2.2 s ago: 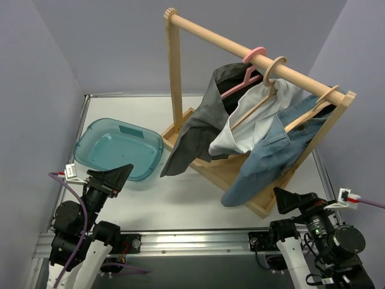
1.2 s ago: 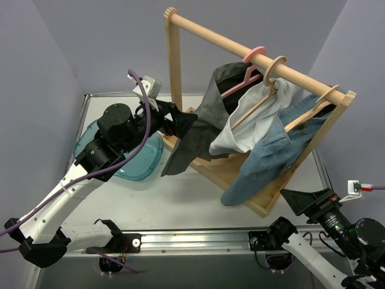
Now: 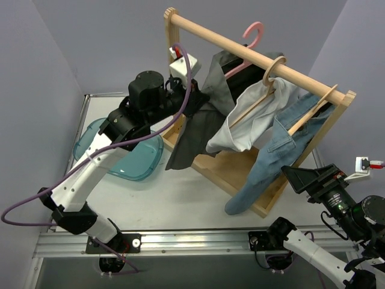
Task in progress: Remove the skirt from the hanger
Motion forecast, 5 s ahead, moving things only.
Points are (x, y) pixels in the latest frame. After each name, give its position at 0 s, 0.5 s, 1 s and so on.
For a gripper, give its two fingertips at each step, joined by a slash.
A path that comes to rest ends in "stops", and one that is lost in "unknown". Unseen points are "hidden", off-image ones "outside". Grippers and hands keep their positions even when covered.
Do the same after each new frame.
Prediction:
gray pleated skirt: (213, 110) (196, 137) (179, 154) (166, 159) (163, 157) (165, 159) (164, 159) (162, 163) (165, 170) (168, 167) (170, 159)
pink hanger: (244, 66) (217, 103) (195, 120) (182, 122) (181, 119) (186, 122) (184, 122) (182, 125) (187, 132) (192, 132) (196, 130)
blue denim skirt: (278, 151) (273, 148) (271, 150) (270, 151) (270, 150) (273, 148) (274, 146) stops
robot's left gripper: (207, 95)/(208, 96) (193, 120)/(195, 121) (159, 142)/(161, 143) (142, 144)/(144, 145) (147, 145)/(149, 145) (156, 142)/(158, 143) (152, 143)/(153, 144) (144, 156)/(146, 157) (144, 161)/(146, 162) (126, 155)/(139, 167) (122, 162)/(132, 167)
robot's right gripper: (283, 166)/(295, 171) (268, 145)/(288, 150) (287, 132)/(310, 124) (261, 92)/(270, 90) (258, 91)/(261, 87) (229, 47)/(224, 33) (158, 129)/(176, 119) (169, 121)/(187, 114) (170, 124)/(182, 119) (180, 120)/(186, 119) (184, 110)/(190, 109)

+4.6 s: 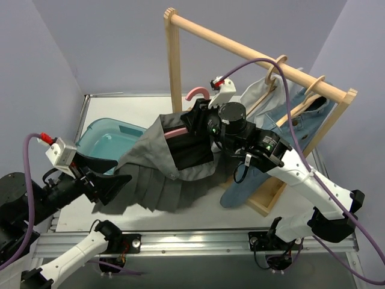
gray pleated skirt: (168, 166) (171, 156) (168, 161) (164, 167) (148, 172) (119, 186) (113, 190) (113, 187) (113, 185) (120, 176) (127, 147)
pink hanger: (192, 131) (197, 129) (198, 130) (200, 131) (188, 157) (165, 198) (164, 213) (166, 212) (168, 211) (174, 207) (187, 206)
blue denim skirt: (276, 144) (277, 144) (278, 145) (280, 146) (281, 147) (282, 148) (283, 145) (285, 137) (283, 135) stops
robot's left gripper: (119, 160)/(133, 173) (120, 158)/(130, 163) (94, 156)/(114, 169) (129, 167)/(134, 173) (102, 161)/(102, 161) (93, 165)/(93, 165) (118, 152)/(118, 152) (110, 147)/(110, 147) (109, 146)/(109, 146) (108, 141)/(108, 141) (109, 91)/(109, 91)
robot's right gripper: (183, 115)/(189, 114) (185, 111)/(192, 111) (186, 115)/(192, 115) (187, 116)/(193, 115) (195, 119)/(201, 119) (216, 103)/(216, 103) (169, 140)/(177, 137) (171, 186)/(184, 178) (172, 204)/(187, 194) (174, 202)/(175, 201) (190, 210)/(191, 209)

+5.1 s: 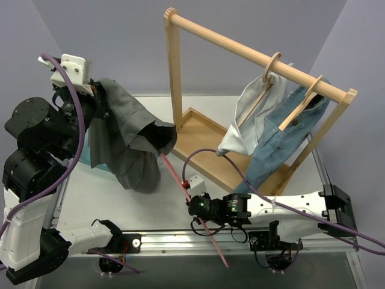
gray pleated skirt: (129, 135) (128, 117) (116, 114) (117, 131) (114, 138) (114, 142) (113, 147) (115, 148) (123, 146) stops
pink hanger: (192, 207) (207, 214) (210, 215) (210, 214) (205, 217) (200, 215) (199, 213) (197, 215) (197, 216) (197, 215) (199, 204)
blue denim skirt: (283, 134) (283, 136) (286, 144) stops
robot's left gripper: (104, 80)/(104, 80) (89, 50)/(89, 50) (72, 48)/(73, 48) (94, 89)/(94, 89) (92, 127)/(93, 126) (99, 146)/(100, 146) (84, 153)/(84, 153) (76, 136)/(76, 136) (122, 128)/(122, 128) (122, 138)/(134, 130) (136, 117)/(153, 115)
robot's right gripper: (192, 212)/(192, 211) (200, 219)/(201, 218) (202, 219)/(203, 219) (202, 219)/(203, 218) (199, 222)/(199, 221) (191, 218)/(191, 218) (192, 218)/(193, 217) (191, 219)/(191, 218) (190, 221)/(191, 221) (191, 219)/(192, 219) (199, 202)/(199, 202)

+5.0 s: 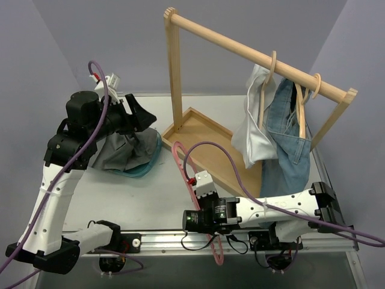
pink hanger: (199, 204) (199, 202) (198, 202) (198, 202) (196, 200) (186, 189) (164, 152) (163, 110) (173, 86) (182, 70) (193, 68)
white skirt: (256, 119) (254, 118) (252, 116) (250, 111) (249, 111) (249, 111) (249, 112) (250, 113) stops
blue denim skirt: (286, 144) (283, 141) (279, 140) (274, 144) (273, 144) (275, 143) (281, 137) (286, 132) stops
robot's left gripper: (139, 120)/(155, 117) (160, 146)/(173, 143) (162, 153)/(175, 151) (159, 150)/(173, 147) (163, 156)/(171, 155) (168, 156)/(168, 156) (137, 127)/(138, 127) (126, 94)/(127, 94) (116, 56)/(117, 57) (143, 59)/(144, 59) (125, 88)/(147, 87)
robot's right gripper: (205, 199)/(205, 199) (216, 193)/(216, 193) (213, 194)/(213, 194) (213, 195)/(213, 195) (211, 193)/(211, 193) (201, 195)/(219, 188) (210, 187)/(219, 184) (221, 183)/(221, 183) (217, 184)/(217, 184) (221, 183)/(221, 183) (214, 186)/(221, 183)

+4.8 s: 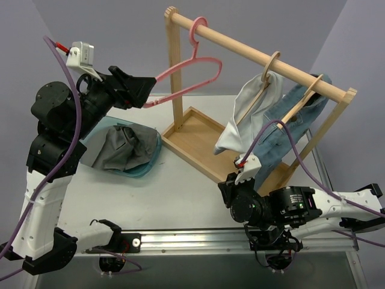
pink hanger: (188, 72) (202, 61) (200, 64) (192, 66) (193, 66) (197, 66) (197, 65) (194, 65) (195, 67) (192, 69) (191, 69)
white skirt: (251, 114) (251, 114) (251, 114) (251, 114) (253, 111) (255, 106) (239, 104) (226, 108) (206, 127) (190, 144) (186, 159)
beige hanger: (260, 95) (260, 95) (260, 95) (260, 95) (260, 92) (260, 89) (243, 83) (229, 88) (208, 109) (193, 126) (192, 138)
blue denim skirt: (285, 131) (286, 131) (287, 131) (287, 131) (285, 132) (284, 134) (285, 134) (285, 134) (281, 143) (280, 147) (281, 147)
robot's left gripper: (132, 77)/(154, 78) (115, 90)/(139, 89) (197, 106)/(218, 118) (209, 110)/(231, 124) (221, 112)/(244, 126) (236, 126)/(238, 127) (220, 114)/(222, 115) (207, 120)/(209, 122) (185, 142)/(187, 143) (166, 155)/(168, 156) (166, 167)/(167, 168)
robot's right gripper: (219, 184)/(219, 184) (210, 187)/(223, 183) (209, 187)/(223, 183) (210, 187)/(224, 183) (210, 187)/(224, 184) (213, 187)/(226, 184) (214, 186)/(228, 183) (214, 186)/(228, 183) (198, 154)/(213, 152) (177, 140)/(190, 136) (190, 129)/(201, 126)

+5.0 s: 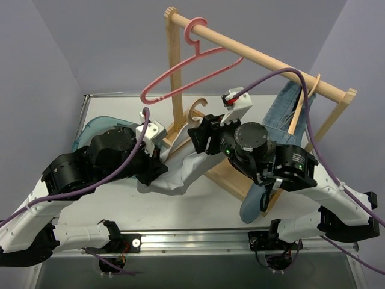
white skirt: (186, 160) (186, 165) (186, 167) (194, 165) (194, 167) (197, 170) (197, 170) (196, 166) (193, 167) (200, 167) (203, 166)
beige hanger: (192, 138) (193, 143) (193, 145) (202, 145) (203, 146) (206, 148) (206, 148) (212, 150) (208, 151) (217, 150) (217, 148)
robot's left gripper: (166, 167)/(167, 168) (166, 173)/(167, 174) (166, 175)/(167, 176) (154, 165)/(169, 184) (165, 152)/(184, 168) (163, 144)/(181, 156) (178, 150)/(178, 150) (152, 150)/(152, 150) (153, 162)/(153, 162) (154, 161)/(154, 161) (159, 165)/(159, 165)
robot's right gripper: (190, 129)/(201, 126) (189, 130)/(199, 127) (189, 133)/(195, 130) (202, 131)/(204, 130) (203, 133)/(205, 133) (205, 135)/(207, 134) (207, 135)/(209, 135) (222, 133)/(224, 133) (216, 133)/(218, 133) (226, 135)/(228, 135) (224, 130)/(226, 130)

